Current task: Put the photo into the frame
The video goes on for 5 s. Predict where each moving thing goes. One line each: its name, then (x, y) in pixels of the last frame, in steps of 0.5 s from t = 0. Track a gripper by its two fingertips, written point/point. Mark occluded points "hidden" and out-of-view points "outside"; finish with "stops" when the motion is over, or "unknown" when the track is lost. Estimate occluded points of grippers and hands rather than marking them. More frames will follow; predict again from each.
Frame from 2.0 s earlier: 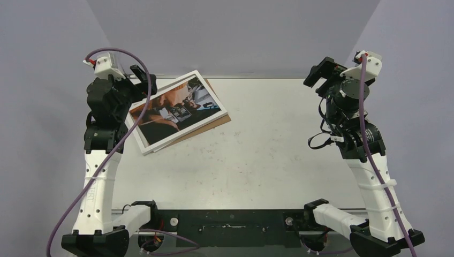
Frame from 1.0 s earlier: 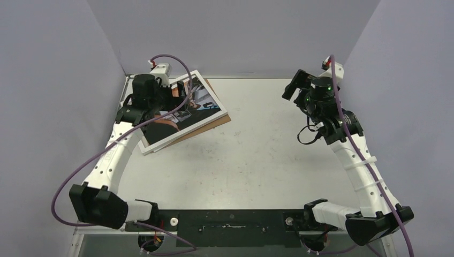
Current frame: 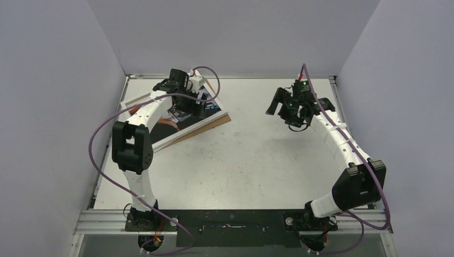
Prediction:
white wooden picture frame: (172, 111) (172, 111) (172, 111) (170, 112) (166, 112) (157, 106) (152, 111) (150, 125) (150, 135) (150, 138) (154, 138)
robot's left gripper: (190, 111)/(205, 116) (197, 116)/(209, 123) (201, 121)/(210, 127) (202, 121)/(205, 124) (200, 115)/(203, 118) (189, 97)/(193, 100) (184, 94)/(189, 96) (179, 98)/(185, 99) (179, 104)/(185, 104) (178, 105)/(184, 104) (170, 101)/(187, 100)
robot's right gripper: (267, 113)/(286, 122) (265, 117)/(284, 127) (266, 119)/(284, 128) (267, 119)/(285, 129) (268, 120)/(286, 129) (254, 113)/(269, 124) (242, 113)/(258, 123) (205, 125)/(222, 126) (177, 137)/(193, 138) (172, 134)/(176, 135) (173, 134)/(177, 135)

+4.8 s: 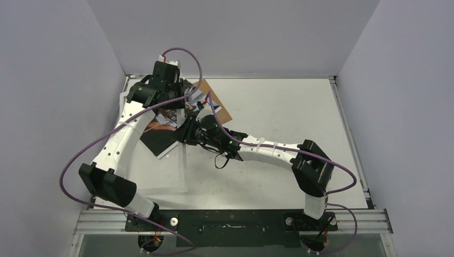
white wooden picture frame: (150, 138) (161, 137) (171, 136) (220, 116) (275, 107) (299, 115) (294, 119) (289, 122) (284, 125) (280, 128) (279, 131)
robot's left gripper: (176, 105)/(183, 104) (169, 88)/(193, 93) (155, 84)/(182, 90) (163, 84)/(188, 91) (174, 84)/(197, 92) (178, 90)/(200, 97) (173, 92)/(196, 95) (161, 90)/(186, 90) (157, 94)/(182, 90) (168, 102)/(190, 98) (170, 107)/(191, 102)
robot's right gripper: (172, 134)/(176, 135) (175, 131)/(180, 131) (184, 121)/(189, 121) (228, 99)/(233, 100) (282, 90)/(288, 92) (301, 98)/(308, 98) (288, 106)/(295, 105) (273, 112)/(279, 110) (255, 126)/(261, 125) (247, 131)/(252, 130) (246, 137)/(251, 136)

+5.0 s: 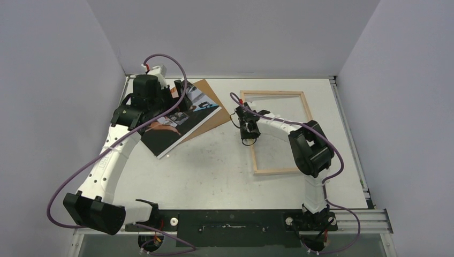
robot's left gripper: (170, 107)/(191, 102) (170, 108)/(191, 104) (170, 114)/(191, 109) (171, 123)/(192, 118) (172, 126)/(193, 120) (175, 124)/(192, 119) (163, 146)/(171, 140) (159, 145)/(165, 140) (157, 145)/(162, 140) (161, 143)/(166, 138) (161, 138)/(167, 133)
robot's right gripper: (246, 137)/(251, 137) (245, 137)/(251, 136) (245, 138)/(250, 138) (239, 136)/(244, 136) (235, 134)/(243, 134) (223, 118)/(232, 122) (197, 131)/(204, 137) (189, 145)/(197, 151) (185, 145)/(191, 149) (184, 140)/(189, 145) (185, 139)/(188, 144)

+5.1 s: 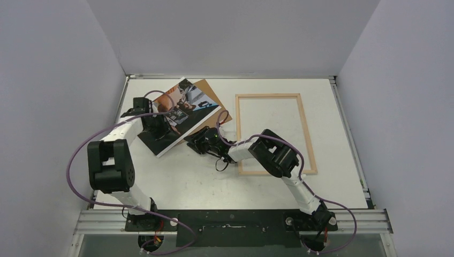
robot's left gripper: (172, 138)/(177, 135) (176, 141)/(179, 139) (176, 140)/(179, 138) (174, 133)/(179, 130) (174, 136)/(178, 134) (174, 137)/(178, 135) (176, 141)/(180, 138) (156, 146)/(167, 138) (148, 167)/(158, 155) (146, 167)/(154, 158) (153, 165)/(159, 154)
robot's right gripper: (186, 138)/(189, 143) (187, 138)/(189, 143) (186, 136)/(192, 142) (186, 136)/(191, 142) (182, 136)/(187, 143) (180, 136)/(186, 143) (213, 131)/(221, 136) (204, 128)/(213, 133) (181, 146)/(189, 152) (178, 150)/(186, 156) (174, 148)/(183, 156)

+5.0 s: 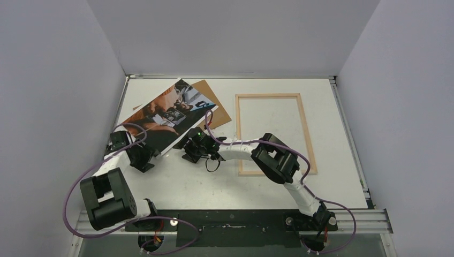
printed photo: (171, 116) (171, 116) (171, 116) (171, 116) (171, 116) (172, 115) (172, 115) (172, 114) (172, 114) (174, 114) (180, 114)
robot's left gripper: (153, 164)/(160, 153) (158, 164)/(162, 154) (161, 166)/(164, 157) (159, 168)/(164, 158) (158, 163)/(164, 151) (159, 160)/(164, 150) (159, 157)/(163, 148) (158, 160)/(162, 150) (156, 161)/(161, 151) (154, 159)/(160, 149) (148, 146)/(156, 134)
robot's right gripper: (174, 147)/(183, 156) (170, 145)/(178, 155) (171, 147)/(177, 154) (170, 146)/(175, 153) (170, 145)/(176, 152) (170, 144)/(175, 152) (171, 146)/(174, 150) (175, 147)/(175, 148) (176, 145)/(178, 148) (178, 146)/(179, 147) (189, 141)/(191, 142)

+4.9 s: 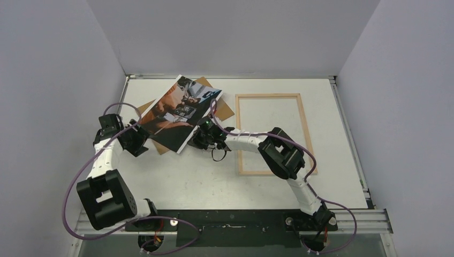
clear plastic sheet: hidden (184, 114) (190, 113) (208, 111) (228, 106) (225, 90) (210, 89) (203, 103) (202, 104) (201, 103) (202, 100)
robot's left gripper: (148, 148)/(155, 136) (152, 131)/(157, 121) (159, 126)/(165, 117) (153, 123)/(161, 115) (154, 117)/(163, 110) (161, 105)/(168, 93) (177, 89)/(176, 72) (174, 104)/(177, 86) (189, 107)/(192, 89) (199, 109)/(200, 92) (203, 102)/(204, 99)
robot's right gripper: (189, 142)/(190, 143) (196, 136)/(198, 137) (212, 124)/(214, 124) (237, 113)/(238, 113) (258, 88)/(259, 89) (255, 75)/(256, 76) (241, 79)/(242, 81) (232, 92)/(233, 94) (230, 92)/(231, 94) (229, 90)/(229, 92) (226, 91)/(227, 93)

